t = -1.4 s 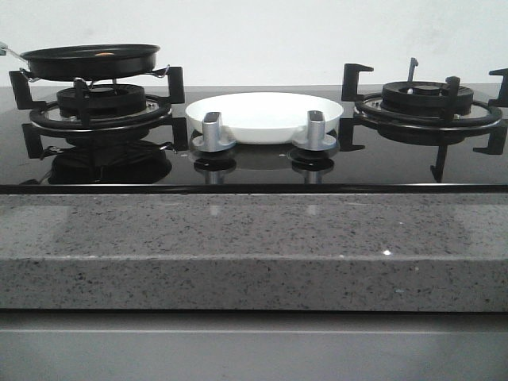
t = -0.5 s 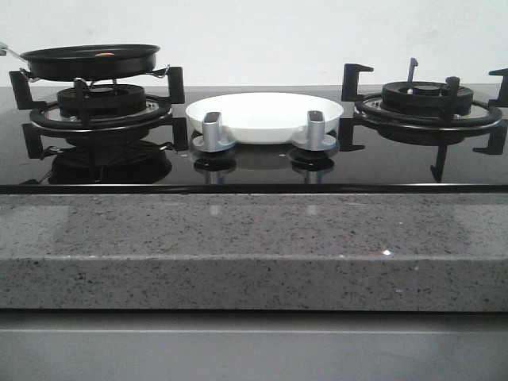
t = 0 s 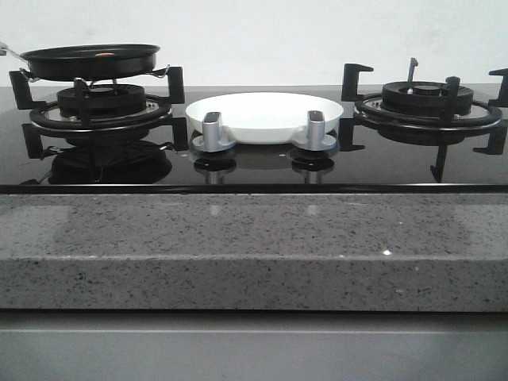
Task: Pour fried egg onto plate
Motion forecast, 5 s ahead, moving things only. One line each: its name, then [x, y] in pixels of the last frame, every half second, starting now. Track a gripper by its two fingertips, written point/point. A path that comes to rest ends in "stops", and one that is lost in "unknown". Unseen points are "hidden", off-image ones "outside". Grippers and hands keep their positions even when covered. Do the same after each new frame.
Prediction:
robot's right gripper: outside outside outside outside outside outside outside [416, 4]/[456, 2] [343, 47]/[367, 49] [321, 85]/[343, 86] [321, 102]/[339, 103]

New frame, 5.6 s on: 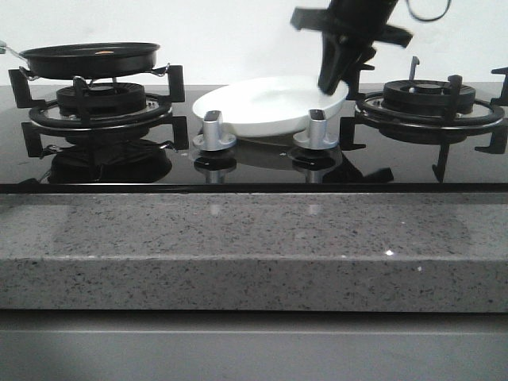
white plate: [271, 107] [274, 92] [275, 80] [265, 83] stops
small black frying pan: [90, 62] [90, 62] [90, 62] [90, 62] [90, 62] [90, 62] [90, 61] [90, 60] [91, 57] [88, 19] [183, 0]
fried egg: [101, 57] [101, 57] [101, 57] [101, 57] [101, 57] [101, 57] [101, 57] [101, 56] hidden [91, 17] [195, 2]
robot's right gripper: [333, 86]/[335, 86] [351, 31]/[353, 32] [349, 61]/[351, 62] stops

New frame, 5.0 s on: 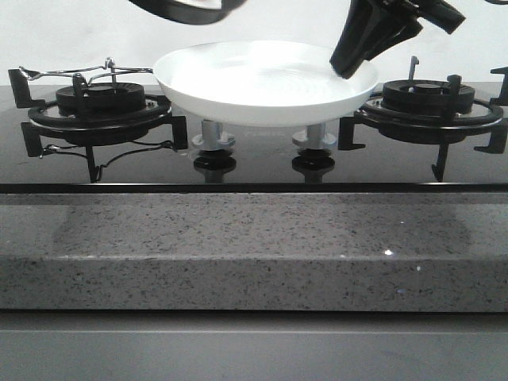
small black frying pan: [183, 0] [198, 1] [213, 3] [228, 4] [207, 1] hidden hidden [90, 55] [91, 58] stops
fried egg: [194, 2] [211, 28] [227, 54] [243, 81] stops

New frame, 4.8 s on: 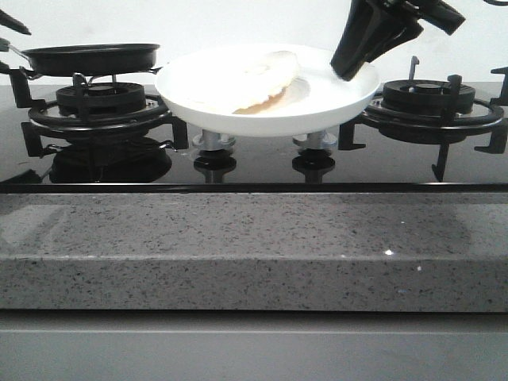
white plate: [268, 90] [268, 90] [268, 90] [268, 90] [268, 90] [266, 88] [263, 85] [253, 41] [253, 58] [260, 98] [263, 114]
fried egg: [243, 82] [243, 82] [243, 82] [243, 82] [243, 82] [242, 81] [240, 77] [232, 34] [235, 52] [245, 92] [249, 109]
robot's right gripper: [348, 65]/[350, 66] [348, 65]/[350, 66] [348, 65]/[350, 66] [348, 65]/[350, 66] [348, 65]/[350, 66] [348, 65]/[350, 66] [348, 65]/[350, 66] [334, 20]/[336, 21] [324, 66]/[326, 66] [331, 90]/[333, 91] [325, 81]/[338, 86]

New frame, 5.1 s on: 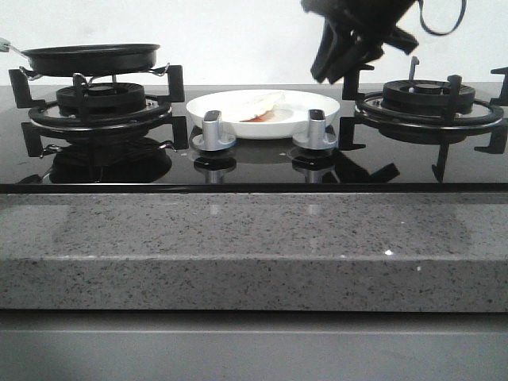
robot's right gripper: [323, 69]/[337, 73] [329, 39]/[329, 39] [377, 22]/[377, 22] outside outside outside outside outside stops

